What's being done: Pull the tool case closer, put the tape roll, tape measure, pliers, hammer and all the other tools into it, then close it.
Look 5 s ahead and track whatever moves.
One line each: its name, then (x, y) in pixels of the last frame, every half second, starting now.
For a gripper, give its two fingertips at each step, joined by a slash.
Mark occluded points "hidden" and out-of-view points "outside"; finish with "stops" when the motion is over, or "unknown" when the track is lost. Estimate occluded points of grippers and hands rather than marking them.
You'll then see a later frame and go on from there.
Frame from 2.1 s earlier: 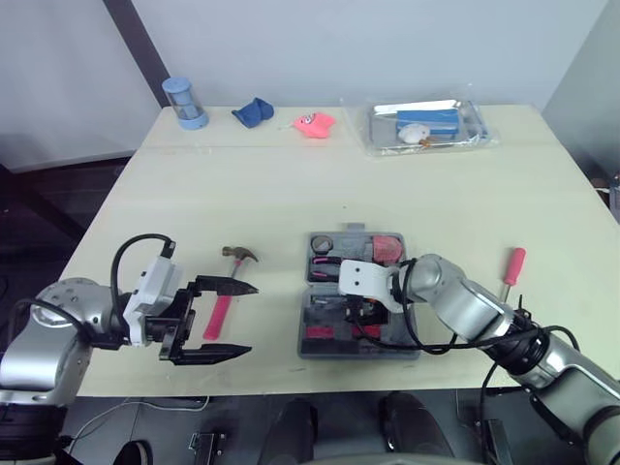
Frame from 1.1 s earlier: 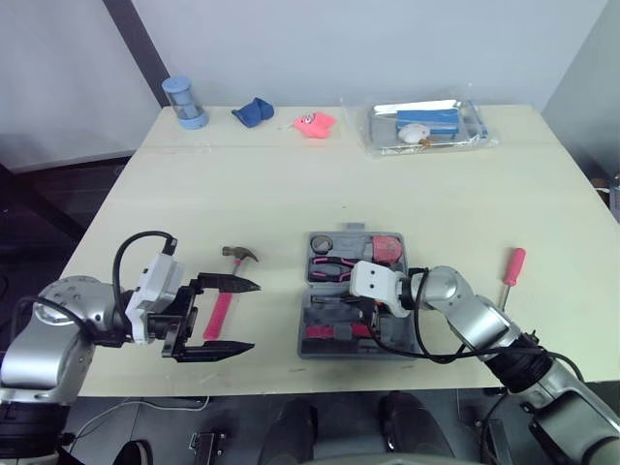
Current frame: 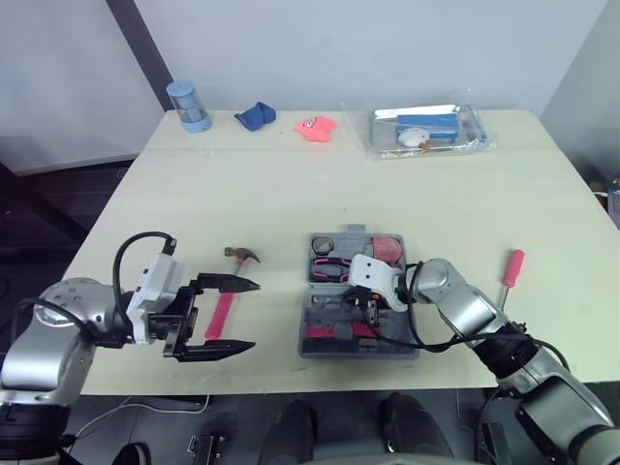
pink-handled hammer: (230, 291) (230, 291) (230, 291) (230, 291) (230, 291) (230, 291) (230, 291) (230, 290) (233, 290) (227, 290) (241, 279)
left gripper: (261, 287)/(256, 343) (228, 281)/(239, 323) (174, 298)/(203, 318) (149, 322)/(184, 333) (160, 309)/(197, 317) (201, 275)/(237, 281) (216, 267)/(248, 270) (230, 261)/(253, 263) (235, 260)/(252, 262) (241, 260)/(247, 262) (270, 256)/(276, 261)
right gripper: (342, 295)/(342, 299) (391, 281)/(390, 285) (506, 290)/(504, 294) (580, 326)/(540, 337) (559, 301)/(524, 319) (476, 264)/(457, 305) (459, 266)/(448, 316) (449, 266)/(443, 320) stops

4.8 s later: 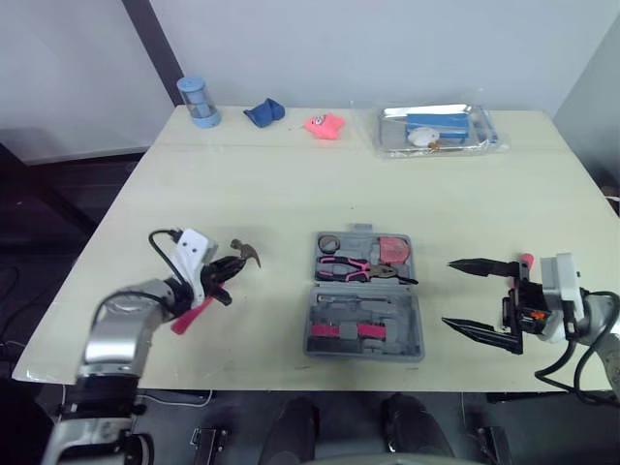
pink-handled hammer: (215, 287) (281, 268) (325, 288) (354, 305) (364, 310) stops
left gripper: (240, 257)/(246, 261) (316, 254)/(320, 261) (362, 285)/(365, 291) (390, 311)/(393, 317) (396, 316)/(397, 324) (404, 308)/(401, 337) (414, 287)/(406, 328) (407, 270)/(401, 303) (390, 289)/(388, 302) (385, 300)/(382, 303) (384, 298)/(383, 304)
right gripper: (448, 264)/(441, 319) (451, 267)/(445, 321) (469, 273)/(460, 324) (480, 280)/(470, 331) (481, 285)/(472, 335) (482, 285)/(471, 335) (482, 283)/(470, 333) (480, 280)/(468, 330) stops

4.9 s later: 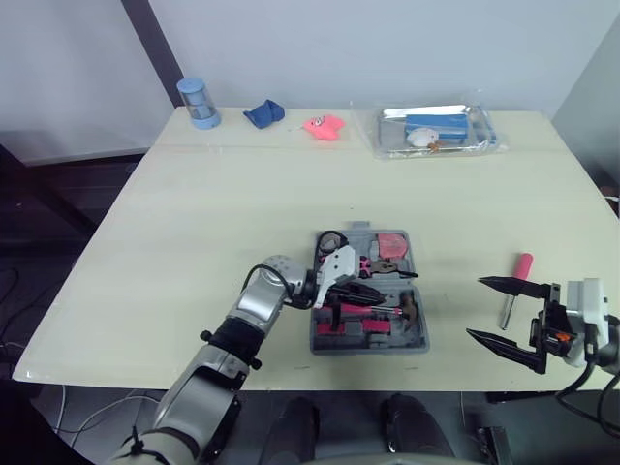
left gripper: (385, 297)/(383, 301) (383, 300)/(382, 314) (384, 302)/(384, 319) (385, 303)/(387, 318) (386, 304)/(388, 318) (388, 305)/(389, 316) (390, 299)/(390, 305) (396, 290)/(396, 308) (400, 278)/(400, 301) (396, 285)/(395, 289) (386, 297)/(384, 301)

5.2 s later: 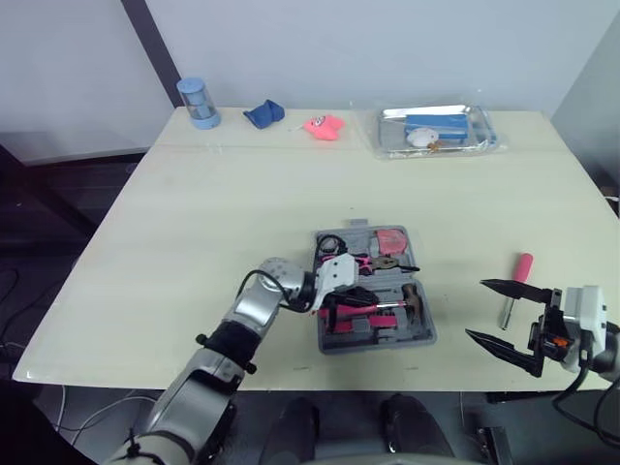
pink-handled screwdriver: (515, 284) (515, 284) (515, 284) (515, 284) (515, 284) (515, 284) (515, 284) (515, 284) (520, 284) (491, 259) (444, 289)
left gripper: (380, 299)/(378, 303) (372, 304)/(370, 308) (343, 275)/(342, 280) (253, 281)/(270, 294) (197, 293)/(226, 313) (237, 263)/(259, 296) (285, 246)/(295, 295) (316, 252)/(316, 313) (317, 253)/(316, 315) (307, 267)/(303, 328) (297, 284)/(289, 346)
right gripper: (480, 281)/(465, 329) (480, 278)/(465, 325) (505, 284)/(483, 323) (557, 310)/(527, 336) (598, 328)/(559, 343) (577, 300)/(533, 305) (546, 281)/(509, 281) (528, 284)/(503, 282) (523, 281)/(516, 281) (494, 257)/(486, 264) (449, 286)/(444, 294)

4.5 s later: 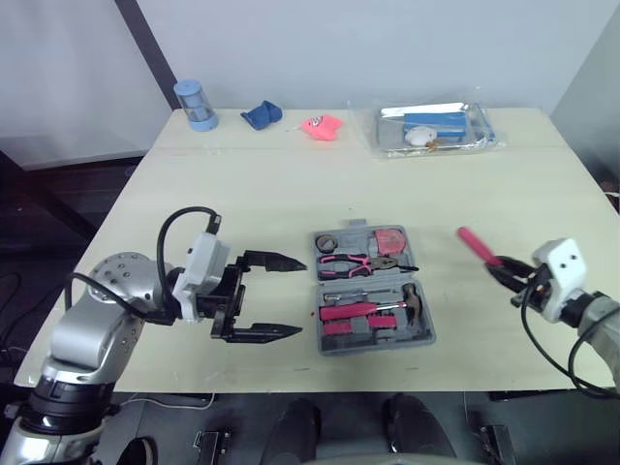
pink-handled screwdriver: (491, 259) (444, 289) (397, 319) (375, 333) (371, 339) stops
left gripper: (307, 267)/(303, 328) (297, 284)/(289, 346) (287, 301)/(275, 364) (282, 309)/(268, 373) (281, 309)/(267, 372) (280, 308)/(268, 371) (280, 307)/(268, 369) (281, 305)/(269, 367) (272, 284)/(273, 334) (278, 281)/(281, 300) (295, 288)/(295, 291)
right gripper: (494, 257)/(486, 264) (449, 286)/(444, 294) (404, 315)/(402, 323) (382, 329)/(380, 337) (377, 333)/(376, 344) (376, 330)/(374, 344) (373, 324)/(373, 335) (371, 317)/(372, 326) (394, 289)/(395, 295) (419, 273)/(419, 277) (419, 275)/(419, 278)

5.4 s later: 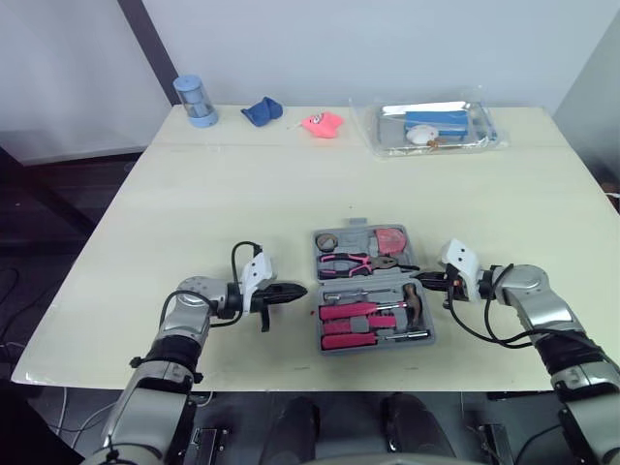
grey tool case: (371, 289) (370, 289) (371, 295) (372, 309) (366, 316) stops
pink-handled hammer: (370, 308) (369, 309) (370, 315) (370, 330) (365, 339) stops
pink-handled screwdriver: (371, 339) (369, 340) (366, 346) (364, 362) (361, 373) stops
thin clear tester screwdriver: (357, 294) (356, 294) (356, 299) (357, 312) (352, 320) stops
left gripper: (307, 289)/(307, 293) (317, 284)/(316, 289) (323, 285)/(321, 290) (325, 294)/(323, 299) (319, 304)/(317, 308) (315, 309)/(313, 313) (315, 308)/(313, 312) (306, 306)/(305, 310) (302, 314)/(302, 318) (349, 353)/(348, 357) (355, 354)/(354, 358)
right gripper: (411, 275)/(411, 279) (411, 277)/(411, 281) (413, 285)/(414, 288) (416, 301)/(417, 304) (411, 306)/(412, 310) (407, 309)/(408, 313) (406, 306)/(407, 310) (416, 303)/(417, 307) (436, 278)/(432, 285) (411, 267)/(410, 271) (389, 263)/(389, 266)

